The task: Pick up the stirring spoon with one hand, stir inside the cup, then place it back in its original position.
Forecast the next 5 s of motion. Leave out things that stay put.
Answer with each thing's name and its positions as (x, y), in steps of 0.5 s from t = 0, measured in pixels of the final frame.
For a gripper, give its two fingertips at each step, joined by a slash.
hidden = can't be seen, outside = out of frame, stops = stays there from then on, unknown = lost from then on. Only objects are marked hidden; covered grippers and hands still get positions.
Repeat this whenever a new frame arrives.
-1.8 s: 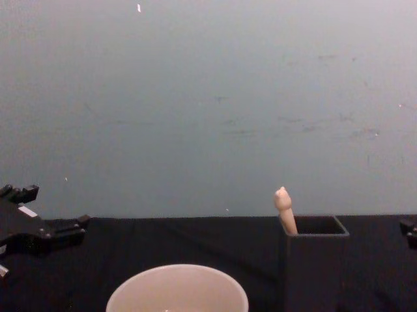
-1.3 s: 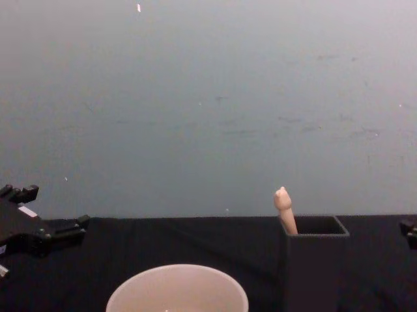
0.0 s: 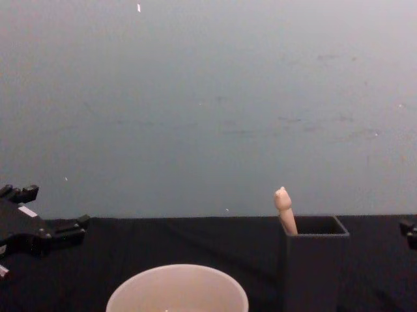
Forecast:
robot's right gripper: (408, 226)/outside (403, 218)/outside (366, 187)/(412, 165) (320, 180)/(360, 160) (302, 221)/(336, 197) (285, 216)/(319, 191) (274, 214)/(308, 191) (268, 217)/(303, 195) (268, 217)/(303, 196) (274, 213)/(296, 199) (283, 208)/(291, 203)

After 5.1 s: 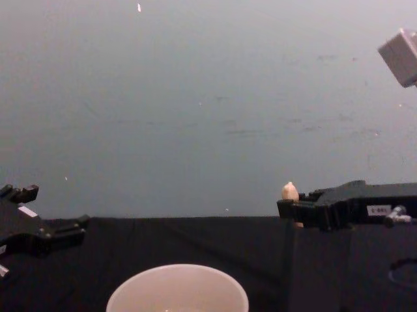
metal spoon with wooden handle: (304, 254) (305, 226) (306, 198) (295, 171) (275, 145) (256, 118) (221, 169) (186, 220) (174, 250) (170, 265) (178, 262)
robot's right gripper: (284, 208)/(291, 203) (284, 205)/(292, 200) (287, 160)/(295, 156) (302, 97)/(311, 94) (295, 63)/(305, 61) (248, 64)/(259, 62) (191, 117)/(201, 112) (173, 165)/(184, 159) (158, 205)/(169, 197) (158, 220)/(169, 212) (166, 214)/(177, 207)

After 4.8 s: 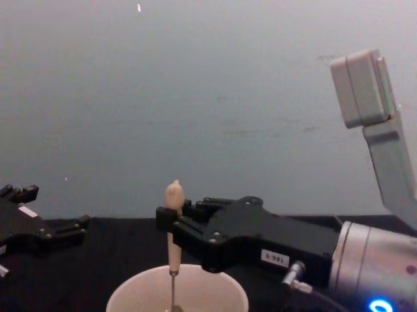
metal spoon with wooden handle: (175, 262) (183, 263) (191, 263) (201, 267) (200, 278) (177, 282) (168, 271) (184, 256) (199, 261) (207, 268) (185, 286)
robot's right gripper: (164, 215)/(174, 207) (171, 217)/(181, 210) (180, 219)/(190, 212) (196, 216)/(205, 208) (192, 231)/(202, 223) (165, 231)/(176, 222) (155, 220)/(166, 213) (174, 208)/(184, 202) (197, 210)/(207, 204) (201, 222)/(211, 215) (177, 235)/(187, 227)

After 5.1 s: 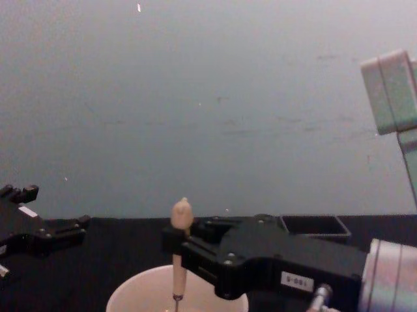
metal spoon with wooden handle: (179, 287) (155, 279) (179, 264) (201, 256) (198, 275) (176, 281) (169, 266) (177, 250) (184, 248) (194, 201) (236, 167)
robot's right gripper: (171, 235)/(182, 226) (143, 230)/(154, 222) (160, 213)/(171, 206) (192, 210)/(202, 204) (192, 227)/(202, 220) (164, 233)/(175, 225) (149, 220)/(161, 213) (165, 206)/(176, 200) (174, 204)/(185, 199) (180, 154)/(191, 149) (212, 77)/(223, 75)

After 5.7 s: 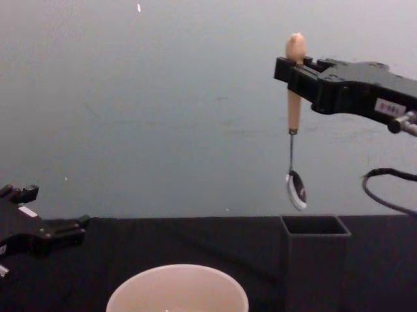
metal spoon with wooden handle: (295, 120) (299, 143) (303, 166) (307, 189) (305, 221) (304, 247) (302, 256) (294, 255) stops
robot's right gripper: (281, 66)/(292, 63) (300, 88)/(311, 85) (297, 110)/(308, 106) (298, 141)/(309, 136) (297, 179)/(308, 174) (298, 204)/(309, 199) (298, 213)/(308, 207) (291, 214)/(312, 203) (280, 219)/(323, 197) (284, 192)/(333, 171) (357, 167)/(411, 152)

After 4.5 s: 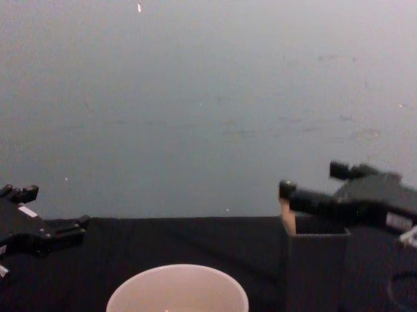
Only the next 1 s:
robot's right gripper: (284, 192)/(333, 171) (357, 167)/(411, 152) (366, 224)/(416, 206)

